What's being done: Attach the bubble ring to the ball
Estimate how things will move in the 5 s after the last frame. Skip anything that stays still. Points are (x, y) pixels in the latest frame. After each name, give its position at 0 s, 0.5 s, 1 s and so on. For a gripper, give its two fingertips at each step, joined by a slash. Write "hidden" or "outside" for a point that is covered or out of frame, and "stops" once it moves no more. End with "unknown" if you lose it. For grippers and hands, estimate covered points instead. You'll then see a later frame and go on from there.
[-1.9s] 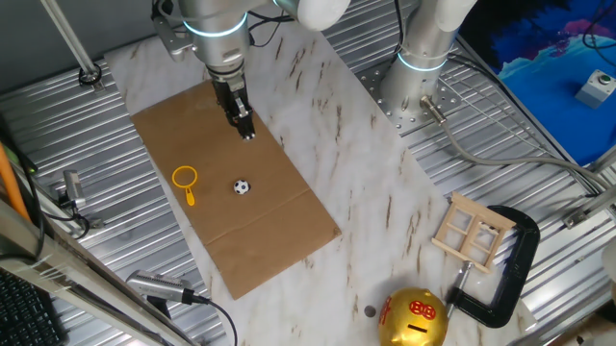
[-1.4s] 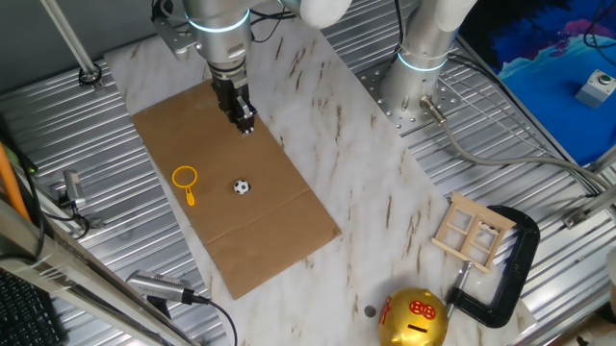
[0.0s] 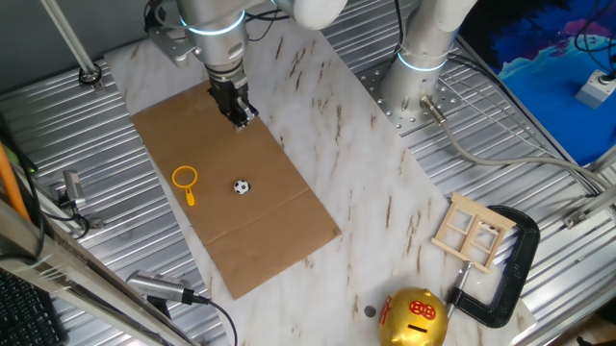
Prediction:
gripper: (238, 128)/(238, 128) (239, 128)/(239, 128) (239, 128)/(239, 128) (238, 128)/(238, 128) (219, 135)/(219, 135) (196, 144)/(196, 144) (188, 154)/(188, 154) stops

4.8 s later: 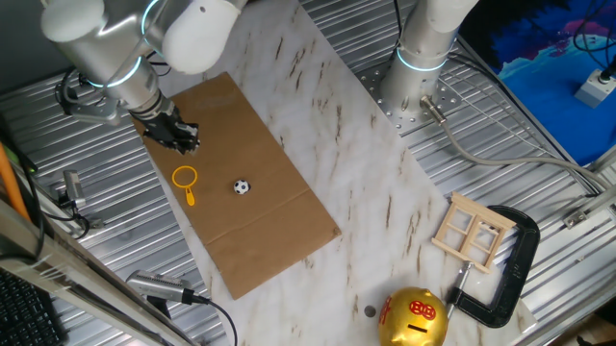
gripper: (193, 153)/(186, 153) (192, 154)/(185, 153) (193, 155)/(185, 154) (191, 162)/(183, 162) (190, 169)/(183, 168) (185, 179)/(178, 178) (188, 182)/(180, 181) (188, 180)/(180, 180) (187, 180)/(180, 181) (191, 189)/(183, 191) (195, 194)/(182, 196)

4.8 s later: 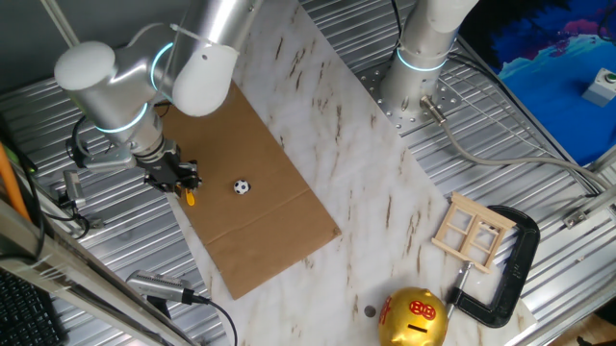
yellow bubble ring: (186, 184) (186, 184) (186, 184) (186, 184) (187, 184) (191, 183) (193, 175) (198, 164) (211, 160) stops
gripper: (193, 194)/(184, 196) (196, 194)/(181, 198) (197, 195)/(182, 198) (199, 195)/(184, 198) (199, 194)/(185, 197) (194, 196)/(189, 196) (194, 185)/(189, 186) (198, 176)/(193, 177) (214, 171)/(210, 171) stops

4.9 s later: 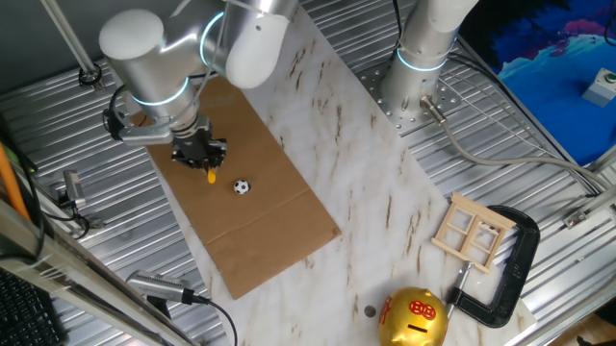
yellow bubble ring: (214, 160) (223, 169) (234, 176) (242, 181) (237, 183) (235, 189) (237, 190) (241, 191) stops
gripper: (214, 172)/(209, 172) (225, 182)/(220, 182) (243, 193)/(238, 192) (243, 193)/(239, 193) (239, 195)/(234, 194) (237, 202)/(232, 202) (238, 204)/(234, 204) stops

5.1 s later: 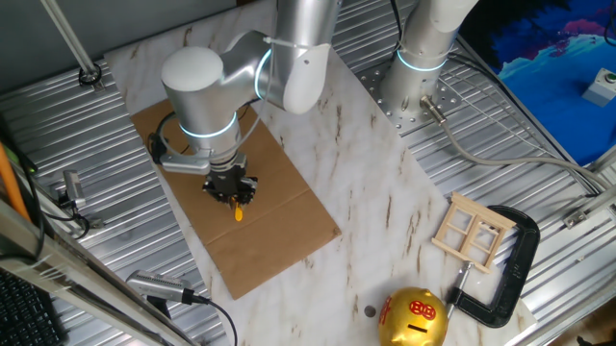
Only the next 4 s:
gripper: (241, 208)/(235, 208) (245, 205)/(229, 204) (245, 199)/(230, 198) (239, 199)/(236, 198) (238, 199)/(238, 199) (218, 185)/(218, 185) (203, 168)/(203, 168) (202, 169)/(202, 169) (188, 155)/(188, 155)

